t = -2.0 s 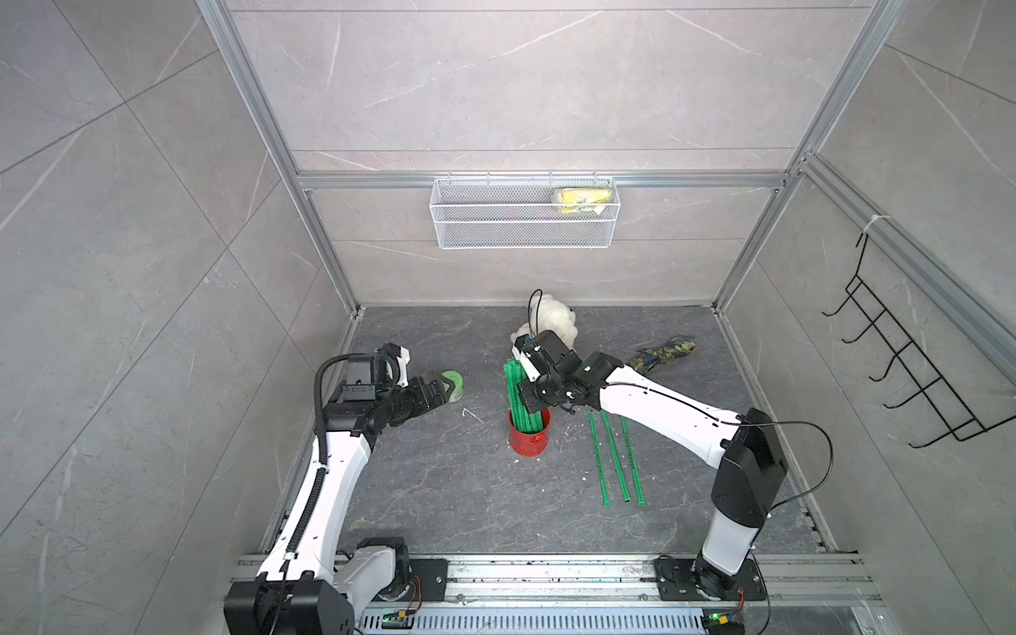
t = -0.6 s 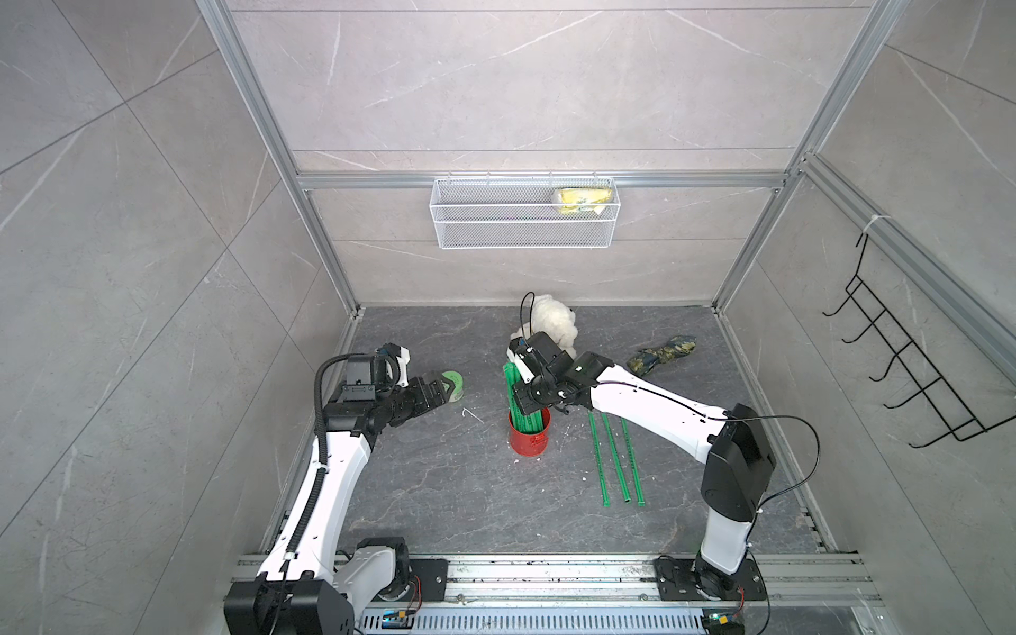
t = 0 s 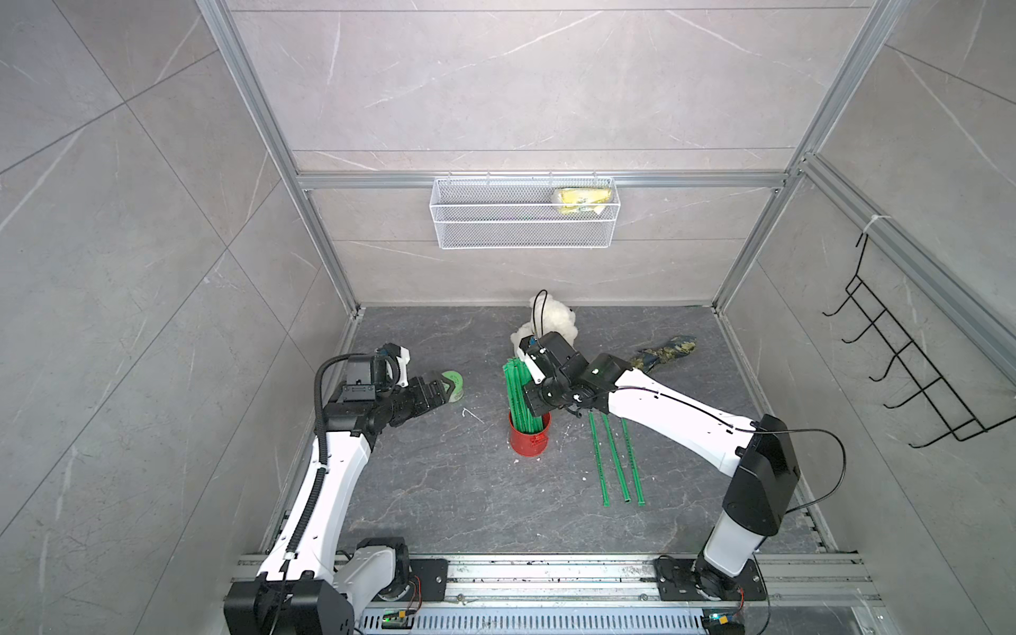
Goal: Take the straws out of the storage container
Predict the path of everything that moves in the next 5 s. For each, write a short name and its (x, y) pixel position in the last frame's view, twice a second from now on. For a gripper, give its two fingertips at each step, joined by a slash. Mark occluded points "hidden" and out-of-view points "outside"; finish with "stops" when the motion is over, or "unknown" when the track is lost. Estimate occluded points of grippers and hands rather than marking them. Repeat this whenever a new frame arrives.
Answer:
green straw: (529, 400) (535, 397) (544, 383) (608, 394) (656, 430) (652, 450) (647, 455) stops
right gripper: (524, 389)/(527, 386) (532, 383)/(535, 379) (544, 370)/(548, 367) (603, 370)/(607, 368) (649, 392)/(654, 391) (643, 410)/(648, 408) (638, 417)/(643, 415) (636, 421)/(641, 419) (635, 421)/(641, 419) (599, 403)/(607, 398) (554, 396)/(561, 388)

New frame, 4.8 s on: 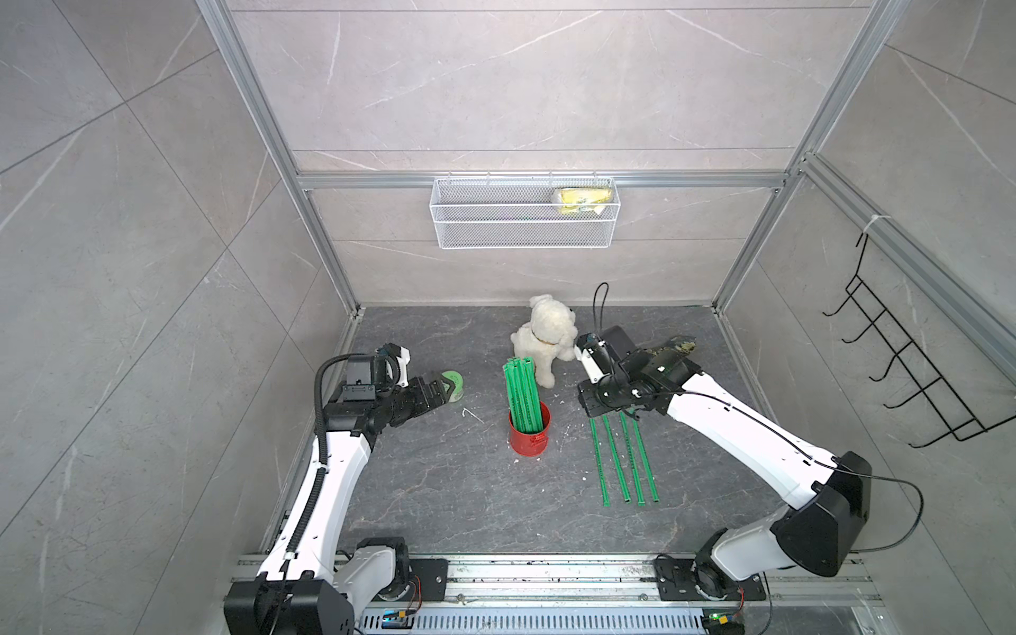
green straw: (518, 403) (518, 403) (518, 403) (518, 403) (518, 403) (518, 403) (518, 403) (519, 403) (524, 401) (531, 394) (543, 370)
right gripper: (578, 392)/(586, 386) (518, 402)/(524, 392) (511, 401)/(518, 391) (505, 399)/(511, 390) (500, 398)/(506, 389) (501, 398)/(506, 391) (504, 398)/(507, 393) (510, 398)/(513, 394) (517, 393)/(520, 388) (525, 381)/(529, 377) (541, 359)/(544, 356)

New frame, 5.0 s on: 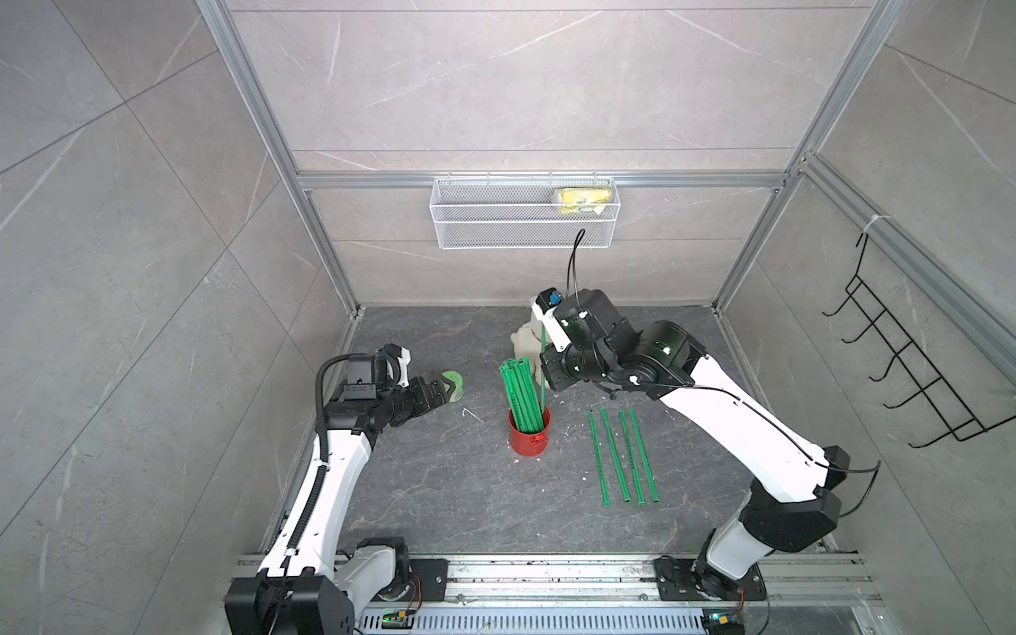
green straw: (543, 370) (583, 370) (600, 409) (590, 443) (582, 456) stops
right gripper: (541, 359)/(544, 356) (579, 354)/(584, 351) (593, 378)/(598, 376) (584, 406)/(589, 404) (578, 416)/(582, 415) (576, 419)/(581, 417) (569, 409)/(574, 405) (556, 398)/(563, 389) (529, 391)/(534, 382) (522, 387)/(526, 378) (518, 384)/(523, 377)

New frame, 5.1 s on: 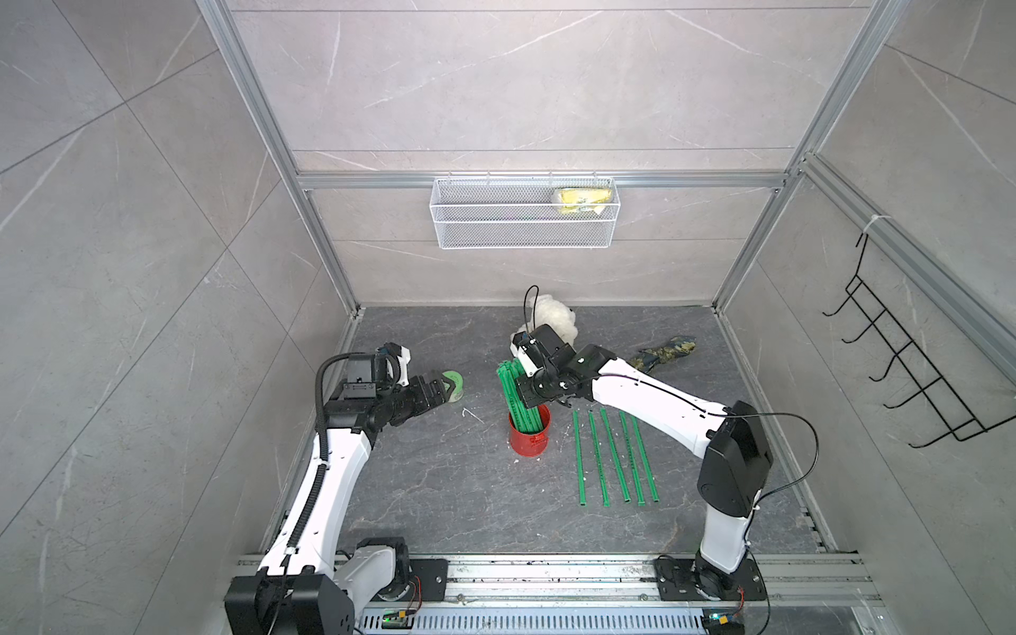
green straw: (530, 398) (530, 398) (531, 398) (535, 395) (549, 375) (604, 391) (651, 424) (657, 441) (660, 450) stops
right gripper: (518, 384)/(522, 376) (518, 383)/(521, 378) (523, 383)/(526, 378) (530, 378)/(533, 374) (547, 359)/(550, 355) (598, 363)/(602, 361) (640, 383)/(645, 381) (644, 399)/(649, 397) (646, 410)/(651, 408) stops

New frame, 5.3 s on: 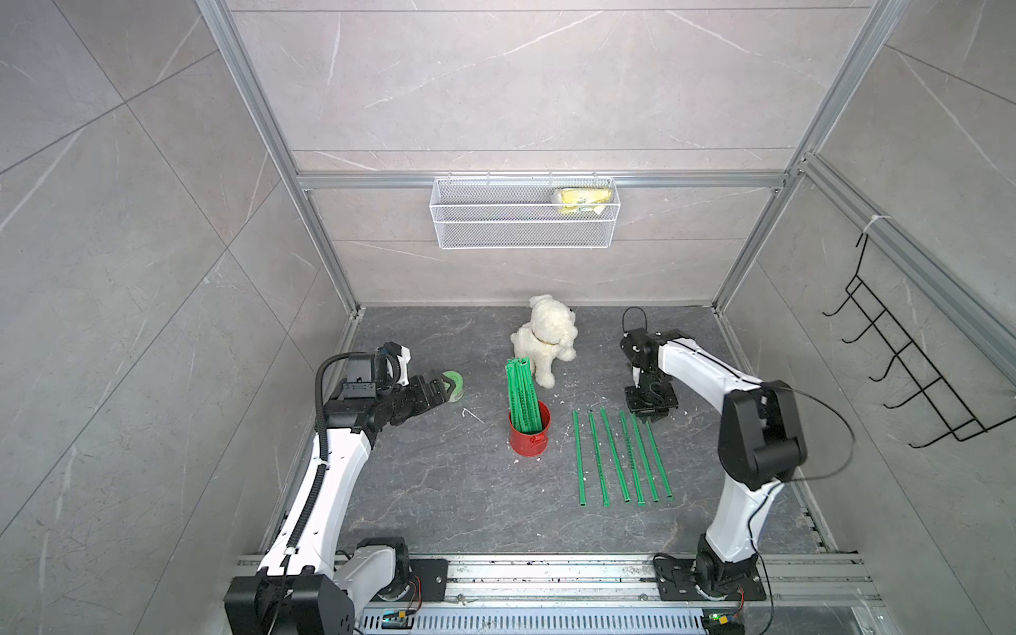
right gripper: (643, 405)/(654, 403) (590, 385)/(600, 379) (523, 395)/(530, 385) (504, 395)/(511, 386) stops

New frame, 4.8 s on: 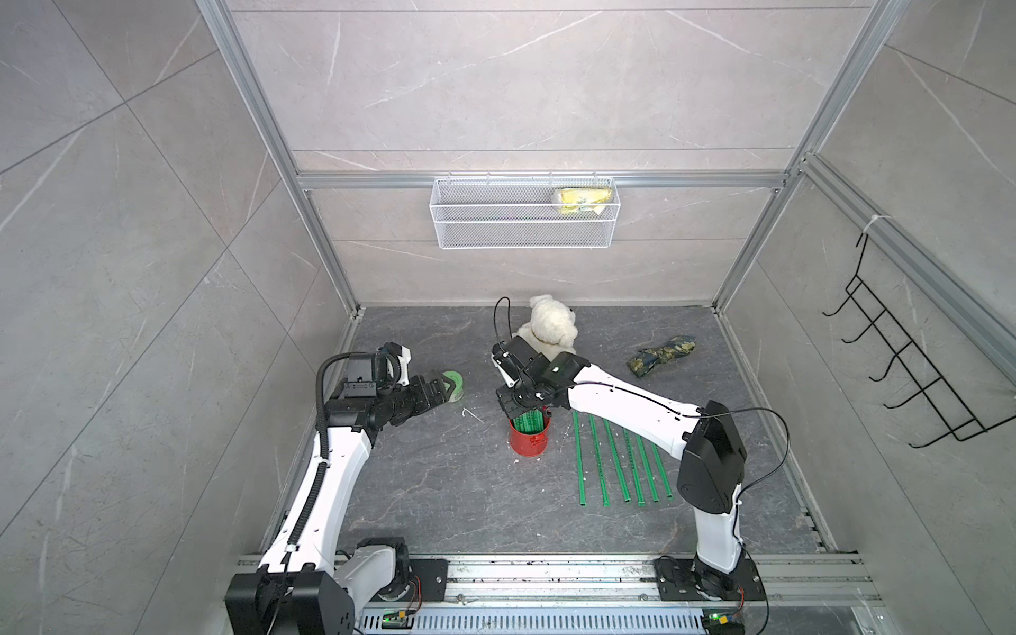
green straw: (519, 402) (522, 400) (534, 384) (606, 368) (657, 404) (673, 435) (676, 444) (675, 449) stops
right gripper: (497, 392)/(500, 389) (509, 389)/(512, 386) (529, 366)/(532, 363) (602, 346)/(606, 345) (650, 370)/(655, 369) (666, 394)/(671, 392) (667, 404)/(671, 403) (665, 411)/(670, 410) (664, 416)/(669, 414) (662, 418)/(670, 416) (664, 410)/(674, 408)

